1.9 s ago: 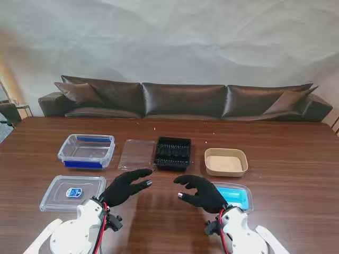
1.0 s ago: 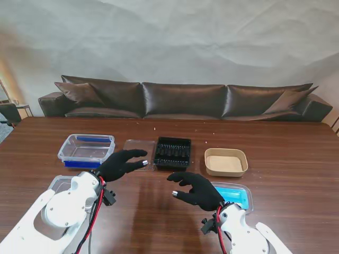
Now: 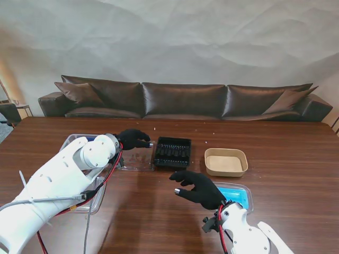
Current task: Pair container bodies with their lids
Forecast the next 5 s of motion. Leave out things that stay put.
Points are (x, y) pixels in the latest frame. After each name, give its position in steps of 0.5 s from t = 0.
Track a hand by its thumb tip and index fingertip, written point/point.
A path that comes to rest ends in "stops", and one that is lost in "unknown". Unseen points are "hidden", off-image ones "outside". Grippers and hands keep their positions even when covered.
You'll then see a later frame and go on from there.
clear square plastic lid: (137, 155) (137, 155) (137, 156) (136, 161) (135, 167) (134, 174) (134, 184) (137, 191) (143, 195) (153, 196) (160, 196)
left hand: (152, 145)/(150, 140) (153, 149)/(151, 142) (152, 151)/(151, 144) (150, 158)/(149, 151) (147, 165)/(147, 158) (147, 171)/(147, 165) (146, 182)/(146, 174) (150, 190)/(149, 179) (158, 194)/(155, 183) (167, 195)/(163, 185) (176, 194)/(171, 183)

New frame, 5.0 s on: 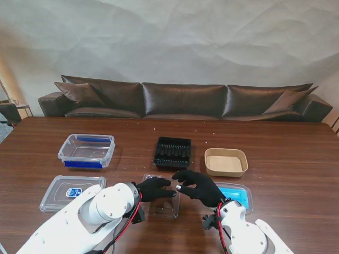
left hand: (176, 194)/(171, 183) (171, 187)/(167, 176) (162, 181)/(159, 172) (145, 188)/(143, 184) (138, 195)/(134, 192) (139, 196)/(135, 194) (144, 196)/(139, 195) (149, 195)/(143, 195) (151, 195)/(145, 195) stops
right hand: (176, 187)/(172, 178) (177, 186)/(173, 177) (178, 186)/(174, 177) (180, 189)/(179, 181) (183, 192)/(183, 186) (182, 195)/(184, 189) (181, 197)/(183, 192) (180, 199)/(183, 194) (177, 200)/(182, 195) stops

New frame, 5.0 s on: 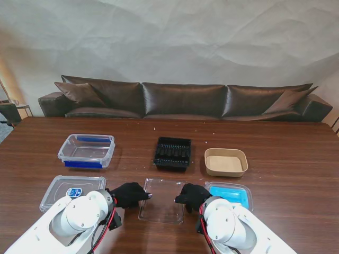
clear square plastic lid: (163, 201) (163, 200) (163, 200) (162, 197) (161, 193) (162, 188) (164, 176) (167, 164) (169, 154) (171, 149) (172, 149)
left hand: (151, 195)/(145, 195) (153, 194)/(146, 194) (154, 193)/(145, 194) (153, 190)/(145, 191) (153, 186)/(146, 187) (153, 182)/(146, 183) (155, 170)/(148, 170) (158, 157)/(150, 158) (158, 146)/(151, 148) (160, 140)/(153, 142) (161, 140)/(154, 142)
right hand: (175, 200)/(181, 196) (174, 198)/(181, 195) (173, 197)/(181, 194) (173, 195)/(180, 193) (173, 192)/(180, 191) (174, 188)/(181, 187) (176, 176)/(183, 175) (178, 162)/(186, 162) (179, 149)/(186, 150) (180, 142)/(188, 144) (181, 142)/(188, 144)

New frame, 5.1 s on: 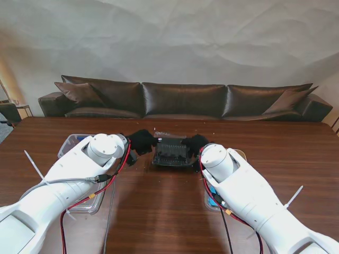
robot's left hand: (155, 145) (154, 146) (155, 147) (155, 146) (155, 146) (155, 147) (155, 147) (153, 147) (149, 140) (152, 140) (153, 141)
robot's right hand: (185, 148) (185, 149) (186, 150) (187, 151) (188, 151) (189, 151) (191, 150) (192, 148) (191, 144) (191, 143) (188, 142)

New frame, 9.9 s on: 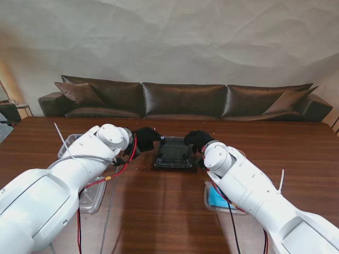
left hand: (164, 138)/(160, 142) (164, 139)/(160, 142) (164, 139)/(160, 143) (165, 138)/(161, 142) (164, 138)/(160, 141) (163, 141)/(159, 144) (162, 144)/(157, 146) (161, 148)/(158, 150) (161, 152)/(158, 154) stops
right hand: (184, 140)/(187, 144) (183, 139)/(186, 144) (183, 140)/(186, 144) (184, 141)/(187, 145) (184, 140)/(187, 145) (184, 143)/(186, 148) (184, 145)/(186, 150) (183, 148)/(186, 153) (183, 150)/(186, 157) stops

